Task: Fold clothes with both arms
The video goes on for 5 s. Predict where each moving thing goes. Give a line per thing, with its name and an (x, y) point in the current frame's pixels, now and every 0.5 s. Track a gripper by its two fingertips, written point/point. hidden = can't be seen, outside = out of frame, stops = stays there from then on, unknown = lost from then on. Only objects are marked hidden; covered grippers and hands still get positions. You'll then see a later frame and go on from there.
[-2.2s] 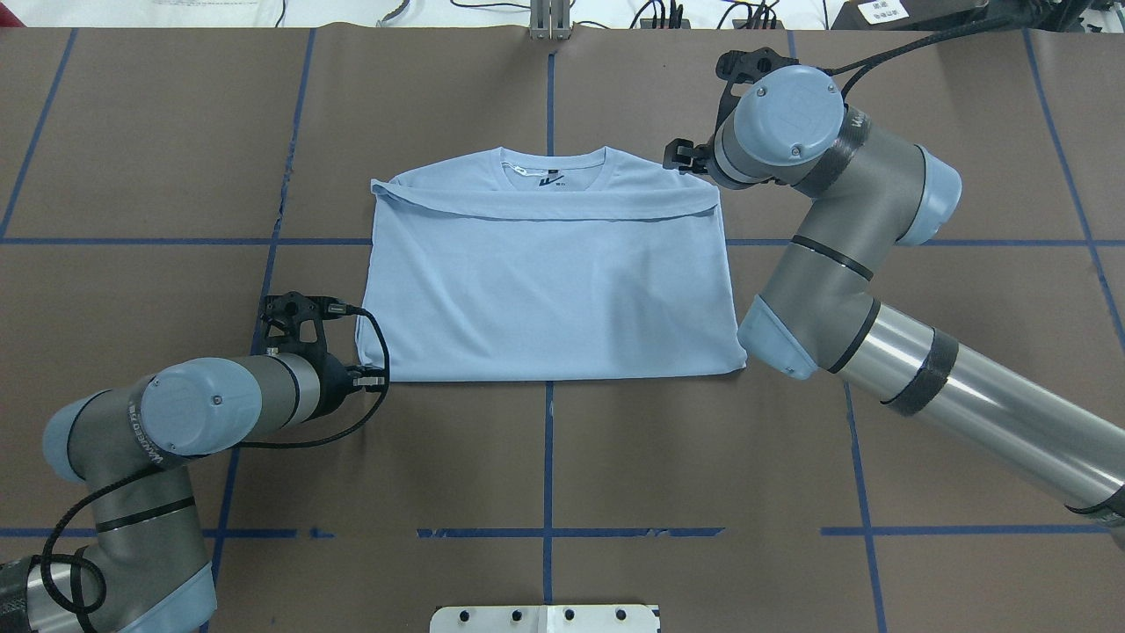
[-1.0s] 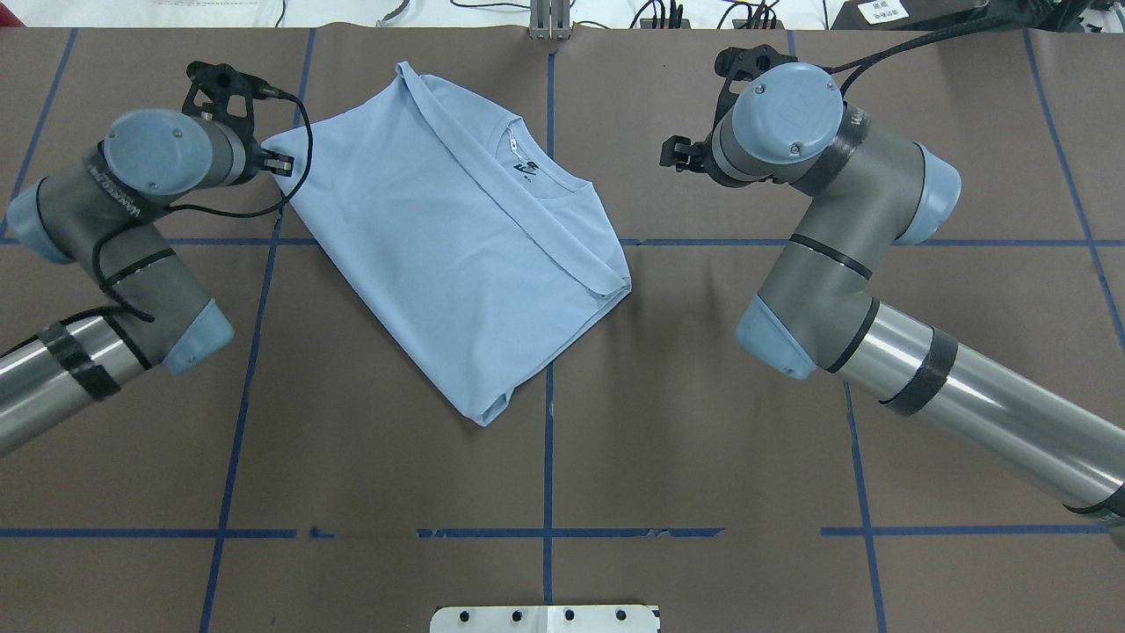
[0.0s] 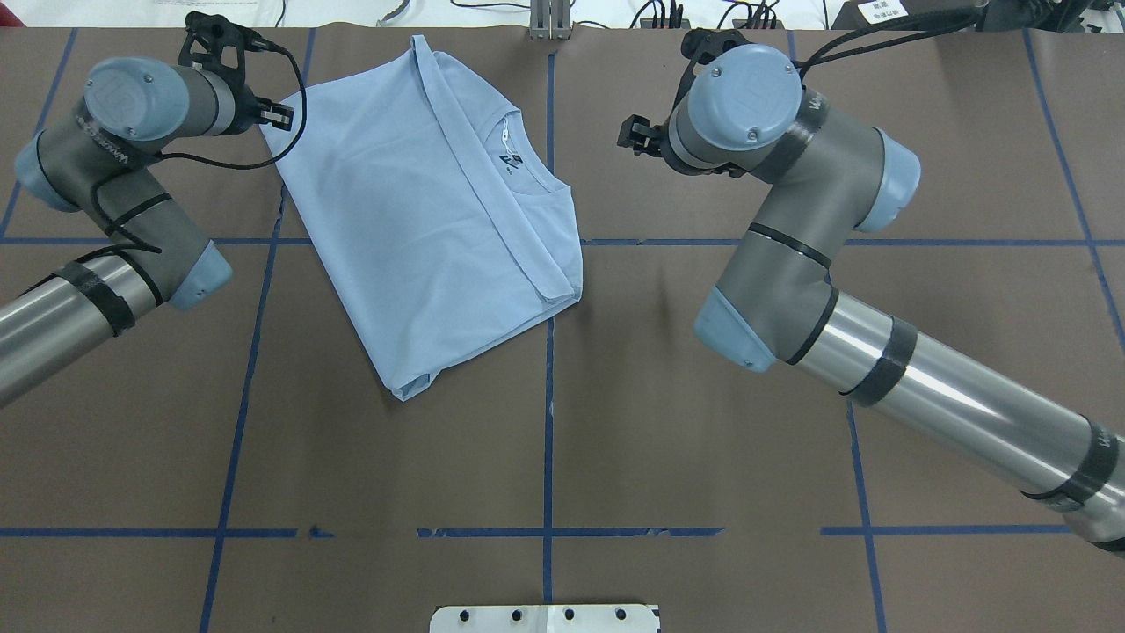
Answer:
light blue T-shirt: (432, 215) (432, 215) (432, 215) (432, 215) (432, 215) (432, 215) (461, 242) (498, 277) (536, 320) (545, 341) (545, 341)
robot's left gripper: (260, 102)/(285, 111) (245, 96)/(304, 114) (247, 96)/(306, 113) (246, 97)/(305, 115) (244, 100)/(303, 117) (245, 102)/(303, 120) (247, 104)/(305, 121) (250, 105)/(308, 122) (255, 101)/(314, 118) stops
robot's right gripper: (639, 150)/(703, 168) (569, 169)/(622, 196) (561, 220)/(596, 240) (560, 243)/(593, 260) (562, 249)/(592, 265) (569, 255)/(579, 260) (574, 257)/(575, 258) (622, 306)/(622, 307) (653, 417)/(654, 417) (653, 460)/(666, 464) (611, 480)/(676, 484)

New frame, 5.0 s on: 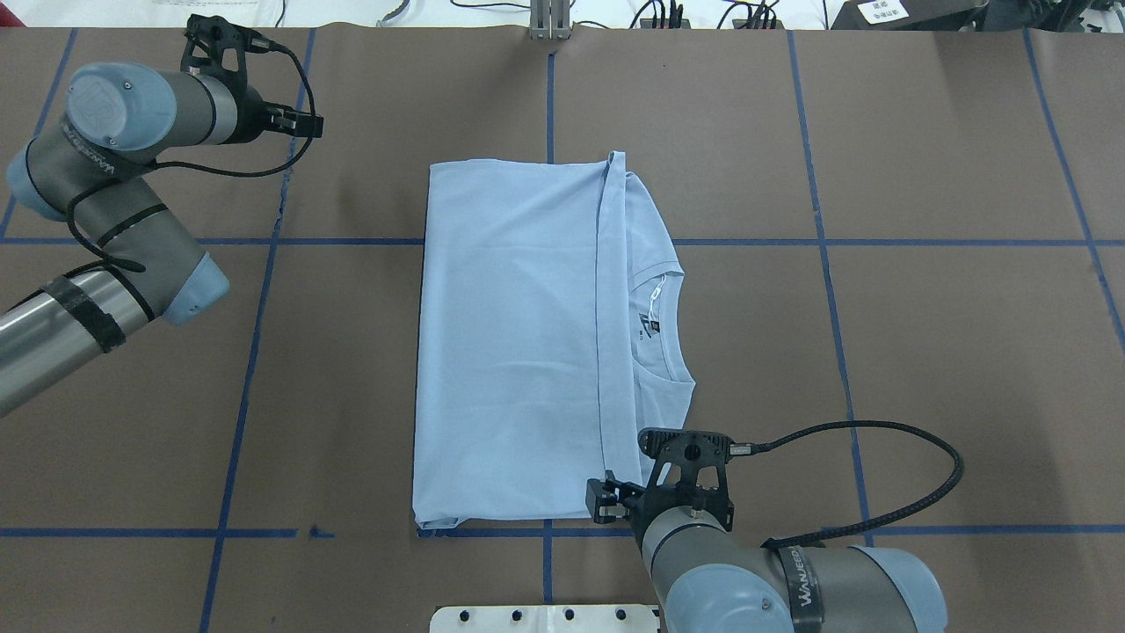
light blue T-shirt: (545, 341) (545, 341) (545, 341) (545, 341) (545, 341) (545, 341) (545, 341) (549, 348) (554, 355) (558, 362) (559, 362)
robot's right gripper: (613, 475)/(676, 480) (601, 514)/(666, 501) (613, 513)/(637, 503) (608, 512)/(629, 502) (612, 505)/(632, 494) (613, 504)/(630, 495) (619, 497)/(619, 497) (620, 477)/(620, 477) (666, 490)/(666, 490) (678, 535)/(678, 535) (661, 500)/(688, 505)

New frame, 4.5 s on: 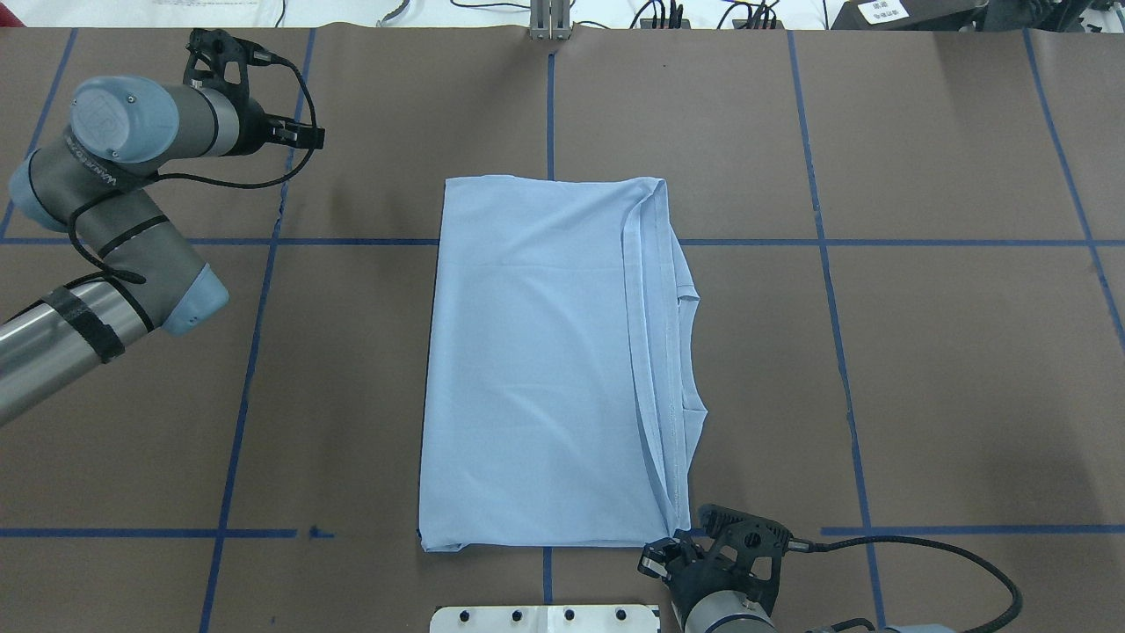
robot's left gripper: (262, 118)/(320, 134) (262, 120)/(320, 136) (264, 120)/(321, 136) (265, 120)/(323, 134) (260, 123)/(318, 137) (259, 124)/(317, 138) (259, 125)/(317, 140) (262, 129)/(320, 143) (265, 131)/(323, 145) (275, 127)/(333, 141) (309, 202)/(364, 202)
robot's right gripper: (678, 535)/(678, 535) (658, 495)/(687, 501) (628, 481)/(697, 478) (632, 471)/(686, 464) (650, 450)/(668, 447) (655, 447)/(655, 447) (660, 444)/(660, 444) (690, 445)/(690, 445) (686, 446)/(701, 446) (654, 411)/(715, 415) (637, 388)/(700, 407)

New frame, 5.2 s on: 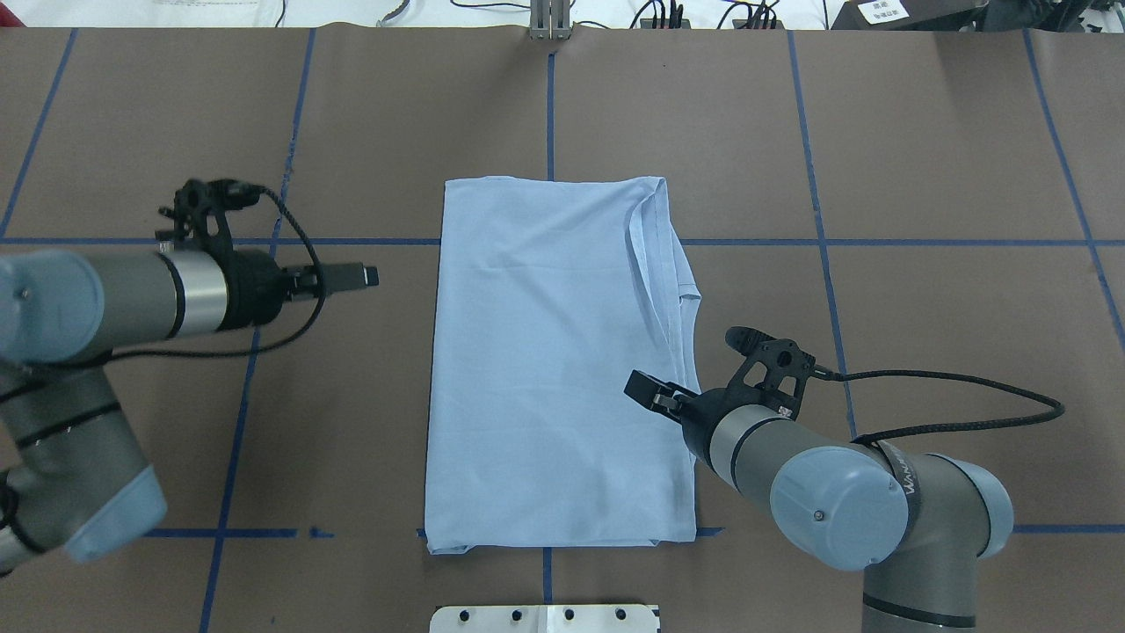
robot's left gripper: (322, 281)/(376, 276) (353, 440)/(406, 420) (404, 509)/(447, 482) (434, 528)/(479, 502) (436, 532)/(482, 506) (428, 545)/(476, 519) (425, 556)/(475, 531) (432, 551)/(474, 530) (434, 540)/(471, 520) (437, 533)/(467, 517) (453, 527)/(454, 527)

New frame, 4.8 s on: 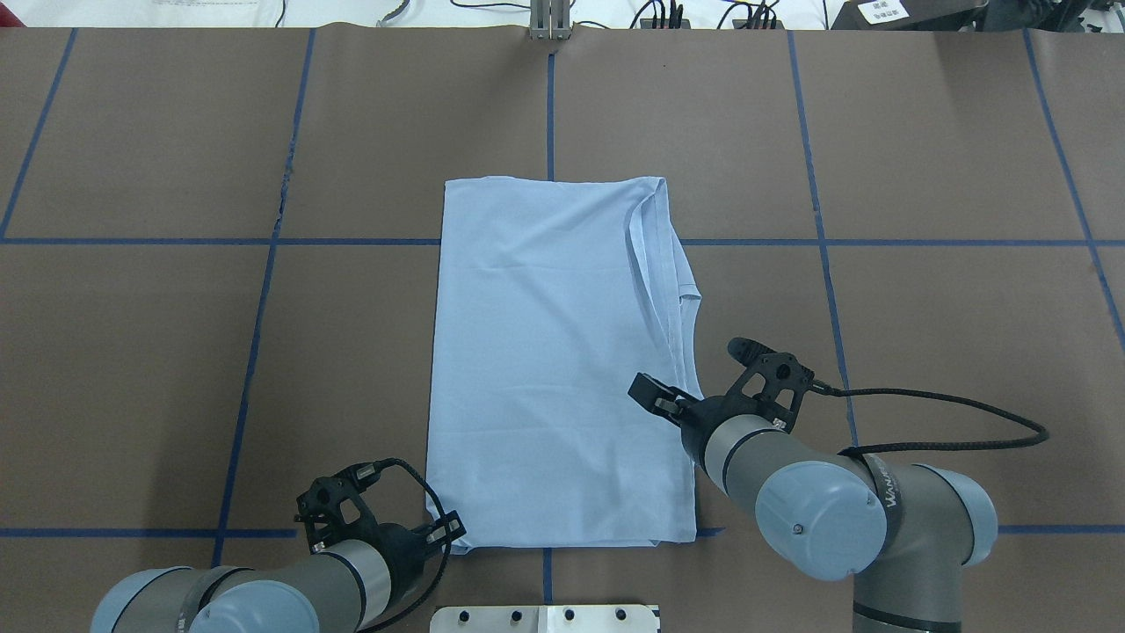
light blue T-shirt: (562, 364) (562, 364) (562, 364) (562, 364) (562, 364) (562, 364) (562, 364) (562, 364) (562, 364) (562, 367) (566, 398)
robot's right gripper: (643, 382)/(701, 410) (650, 413)/(700, 442) (663, 434)/(712, 462) (665, 441)/(711, 466) (658, 443)/(698, 465) (655, 441)/(695, 463) (654, 440)/(694, 462) (660, 441)/(686, 456) (671, 444)/(673, 446) (668, 439)/(670, 440) (673, 459)/(675, 460)

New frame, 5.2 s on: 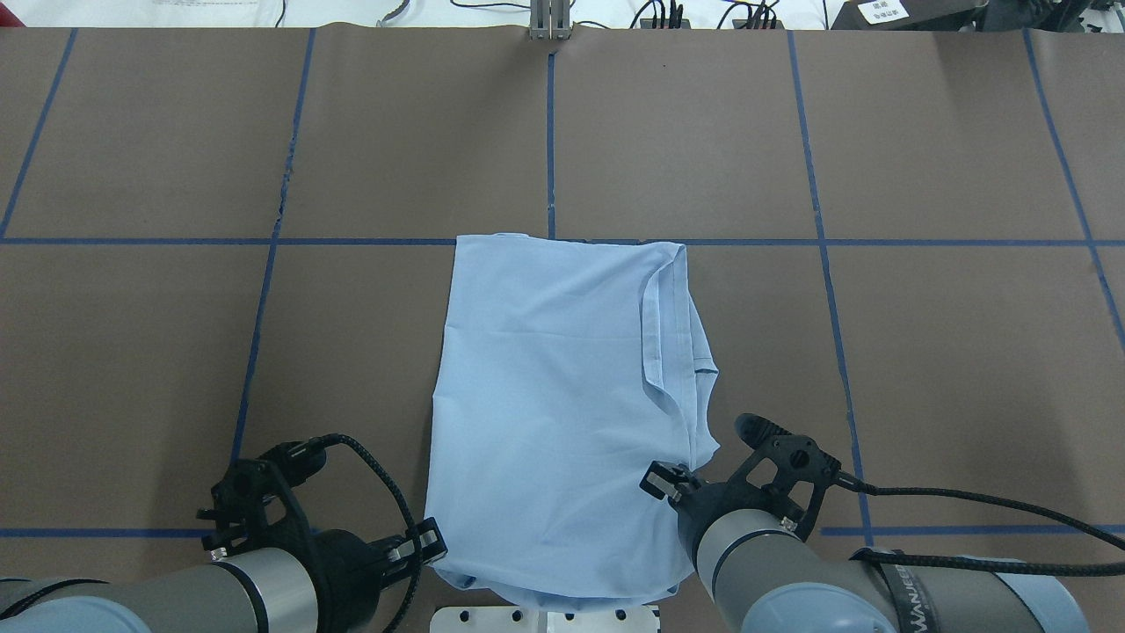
light blue T-shirt: (568, 420) (569, 390) (569, 352) (570, 332) (572, 324) (573, 318) stops
robot's left gripper: (439, 541)/(441, 540) (440, 491)/(442, 490) (450, 400)/(452, 400) (456, 325)/(458, 324) (470, 259)/(471, 259) (466, 234)/(468, 234) (464, 236)/(471, 235) (432, 228)/(490, 226) (412, 215)/(473, 214) stops
robot's right gripper: (678, 472)/(681, 474) (691, 431)/(694, 433) (683, 370)/(685, 372) (671, 327)/(674, 329) (675, 317)/(677, 319) (674, 315)/(676, 317) (662, 300)/(674, 307) (636, 268)/(687, 287) (601, 300)/(667, 301) (590, 330)/(653, 308) (593, 348)/(651, 319)

